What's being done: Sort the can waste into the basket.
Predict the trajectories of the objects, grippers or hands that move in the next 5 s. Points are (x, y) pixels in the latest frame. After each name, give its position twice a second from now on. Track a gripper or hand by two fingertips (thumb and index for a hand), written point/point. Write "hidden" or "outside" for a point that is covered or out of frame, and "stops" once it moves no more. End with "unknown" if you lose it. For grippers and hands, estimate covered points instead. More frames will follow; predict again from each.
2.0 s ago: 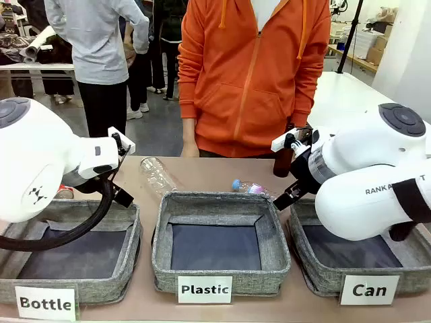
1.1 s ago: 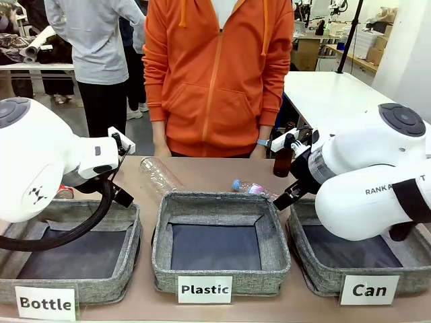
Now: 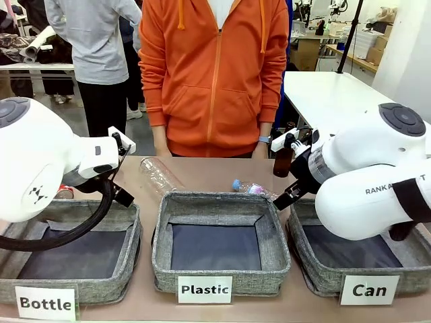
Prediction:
brown glass bottle: (284, 152) (284, 152) (284, 152) (284, 152) (284, 152) (284, 152) (266, 143) (237, 128) (202, 133) (137, 174) (91, 218)
hand on the left: (170, 161)/(166, 172) (178, 161)/(174, 170) (178, 161)/(174, 170) (179, 161)/(175, 170) (179, 161)/(175, 170) (179, 161)/(175, 170) (192, 147)/(189, 162) (214, 124)/(213, 148) (203, 126)/(198, 148) (149, 161)/(127, 175) (108, 189)/(79, 194)
hand on the right: (253, 161)/(257, 170) (260, 161)/(263, 171) (260, 161)/(264, 171) (261, 161)/(264, 171) (270, 148)/(284, 153) (275, 143)/(290, 156) (260, 135)/(267, 155) (233, 122)/(232, 140) (228, 127)/(225, 140) (247, 148)/(251, 154) (261, 158)/(266, 162)
robot's left gripper: (130, 204)/(106, 189) (128, 188)/(101, 183) (19, 151)/(12, 170) outside outside outside outside outside outside outside outside
robot's right gripper: (298, 188)/(275, 204) (308, 177)/(288, 179) (412, 167)/(412, 146) outside outside outside outside/(425, 153) (423, 157)/(400, 158) (408, 167)/(391, 172) (405, 171)/(394, 178) (401, 173)/(392, 180)

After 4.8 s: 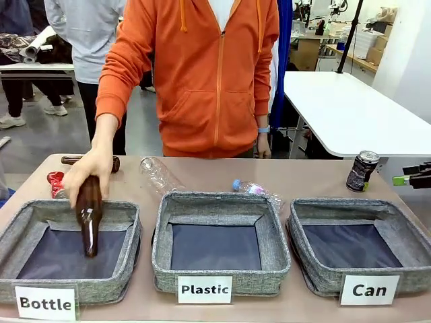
brown glass bottle: (89, 211) (95, 228) (100, 242) (97, 242) stops
black soda can: (362, 172) (362, 172) (362, 172) (362, 172) (362, 172) (362, 171) (362, 171) (362, 170) (371, 161) (379, 165) (378, 189)
hand on the left: (105, 196)/(73, 206) (113, 178)/(88, 175) (131, 154)/(114, 145) (183, 157)/(176, 161) (167, 159)/(162, 167) (163, 159)/(158, 169) (162, 159)/(158, 169) (167, 160)/(162, 170) (172, 159)/(168, 169) (185, 159)/(179, 167) (188, 159)/(182, 166)
hand on the right: (260, 157)/(265, 160) (262, 160)/(266, 165) (265, 162)/(269, 170) (271, 162)/(275, 172) (253, 161)/(257, 169) (251, 160)/(256, 167) (253, 158)/(258, 165) (259, 157)/(263, 161) (255, 155)/(260, 159) (245, 158)/(251, 167) (240, 172)/(247, 185)
robot's right gripper: (403, 173)/(393, 181) (395, 174)/(386, 182) (382, 172)/(374, 180) (376, 169)/(367, 177) (369, 168)/(358, 175) (364, 166)/(352, 172) (352, 169)/(351, 169) (351, 169)/(350, 170) (352, 161)/(351, 161) (362, 158)/(362, 159) (349, 205)/(349, 206)

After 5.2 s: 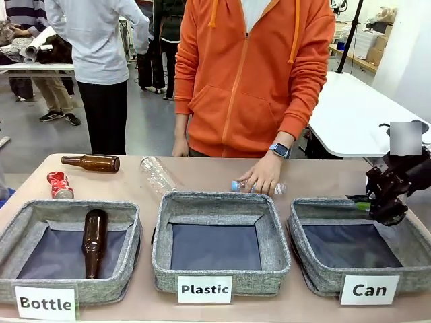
black soda can: (376, 199) (369, 209) (350, 235) (343, 249) stops
small plastic bottle with blue cap: (259, 188) (229, 185) (214, 254) (200, 257) (193, 249) stops
large clear plastic bottle: (163, 181) (163, 181) (163, 181) (163, 181) (163, 181) (163, 181) (163, 181) (163, 181) (163, 181) (163, 181) (157, 173)
hand on the left: (187, 159)/(181, 166) (181, 159)/(175, 166) (175, 159)/(168, 166) (168, 160)/(163, 169) (164, 160)/(160, 170) (164, 161)/(160, 171) (164, 160)/(160, 170) (175, 153)/(172, 163) (194, 143)/(192, 151) (176, 169)/(154, 177) (170, 156)/(156, 174)
hand on the right: (238, 180)/(246, 192) (238, 161)/(235, 179) (269, 178)/(253, 204) (256, 157)/(247, 171) (245, 147)/(249, 154) (255, 159)/(259, 167) outside outside (266, 157)/(267, 164) (269, 156)/(271, 162) (270, 156)/(271, 162)
robot's left gripper: outside outside outside outside outside outside outside outside outside outside (19, 151)/(1, 175)
robot's right gripper: (350, 209)/(351, 210) (354, 197)/(362, 217) (355, 195)/(363, 216) (356, 193)/(363, 215) (356, 171)/(361, 169) (374, 148)/(388, 119) (374, 141)/(390, 112) stops

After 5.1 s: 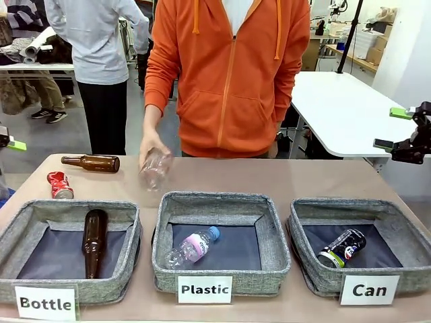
brown glass bottle: (93, 163) (93, 163) (93, 163) (93, 163) (93, 163) (93, 163) (93, 163) (93, 163) (93, 163) (93, 163) (121, 155)
crushed red can: (61, 186) (61, 186) (61, 186) (61, 186) (61, 186) (62, 186) (63, 186) (61, 186) (61, 186) (39, 163) hidden
small plastic bottle with blue cap: (192, 248) (192, 248) (192, 248) (192, 241) (192, 234) stops
large clear plastic bottle: (156, 171) (197, 169) (204, 199) (211, 220) (219, 241) (220, 246) stops
hand on the left: (169, 153)/(156, 173) (203, 143)/(213, 162) (218, 173)/(221, 199) (198, 166)/(197, 184) (178, 159)/(174, 169) (170, 159)/(166, 168) (170, 159)/(166, 168) (172, 158)/(167, 167) (145, 149)/(133, 155) (113, 151)/(100, 163) (126, 150)/(126, 164)
hand on the right: (270, 156)/(271, 162) (269, 155)/(270, 161) (267, 153)/(268, 158) (263, 154)/(265, 159) (259, 155)/(261, 160) (256, 156)/(259, 162) (258, 157)/(261, 163) (259, 159)/(263, 166) (258, 161)/(262, 169) (261, 161)/(265, 170) (262, 161)/(266, 170)
robot's left gripper: (19, 151)/(1, 175) (19, 151)/(1, 175) (22, 150)/outside (33, 153)/(5, 169) (51, 171)/(21, 183) (65, 185)/(34, 193) (65, 186)/(42, 192) (67, 185)/(52, 190) (67, 186)/(58, 188) (54, 176)/(45, 179) outside

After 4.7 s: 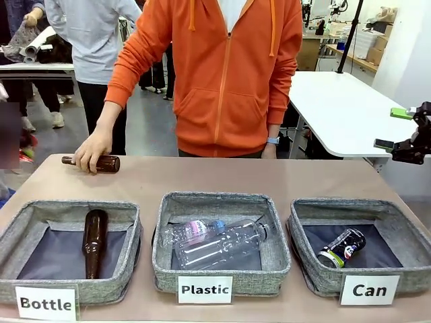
brown glass bottle: (93, 163) (140, 150) (187, 137) (141, 174) (94, 211) (48, 248) stops
crushed red can: (24, 147) hidden hidden hidden hidden hidden hidden (35, 171) (80, 180) (154, 195) (217, 188)
hand on the left: (105, 157)/(94, 173) (140, 145)/(147, 158) (175, 134)/(200, 143) (145, 158)/(148, 169) (114, 182)/(96, 195) (84, 207)/(44, 221) (120, 187)/(94, 200) (155, 167)/(145, 178) (169, 159)/(165, 169) stops
robot's left gripper: (31, 155)/(22, 158) outside outside outside outside outside outside outside (138, 200)/(139, 191) (174, 206)/(174, 196) (173, 206)/(174, 196)

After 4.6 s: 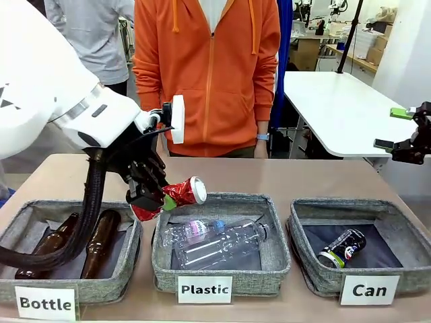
black soda can: (341, 249) (341, 249) (341, 249) (341, 249) (341, 249) (344, 250) (356, 253) (360, 254) stops
crushed red can: (169, 199) (229, 186) (289, 173) (332, 180) (344, 211) (340, 225) (329, 229) (325, 230) stops
hand on the left: (168, 159)/(164, 169) (171, 160)/(167, 170) (173, 161)/(169, 170) (176, 161)/(172, 171) (177, 161)/(173, 171) (177, 161)/(173, 171) (176, 161)/(172, 171) (177, 160)/(173, 171) (180, 160)/(176, 170) stops
hand on the right: (255, 160)/(259, 168) (260, 159)/(264, 167) (265, 159)/(269, 166) (273, 145)/(277, 150) (280, 124)/(285, 129) (287, 116)/(293, 120) (280, 103)/(286, 107) outside (271, 159)/(275, 166) (269, 160)/(273, 167) (267, 160)/(271, 168)
robot's left gripper: (173, 207)/(174, 196) (179, 203)/(180, 193) (276, 168)/(277, 158) (340, 187)/(342, 180) (344, 215)/(346, 208) (347, 213)/(350, 198) (346, 204)/(351, 181) (309, 160)/(310, 140) (193, 158)/(186, 148) (84, 153)/(92, 165) (69, 150)/(80, 166)
robot's right gripper: (374, 142)/(390, 112) (374, 142)/(389, 113) (418, 176)/outside outside outside outside outside (430, 197)/outside (348, 189)/(359, 164) (342, 179)/(360, 150) (340, 174)/(359, 145)

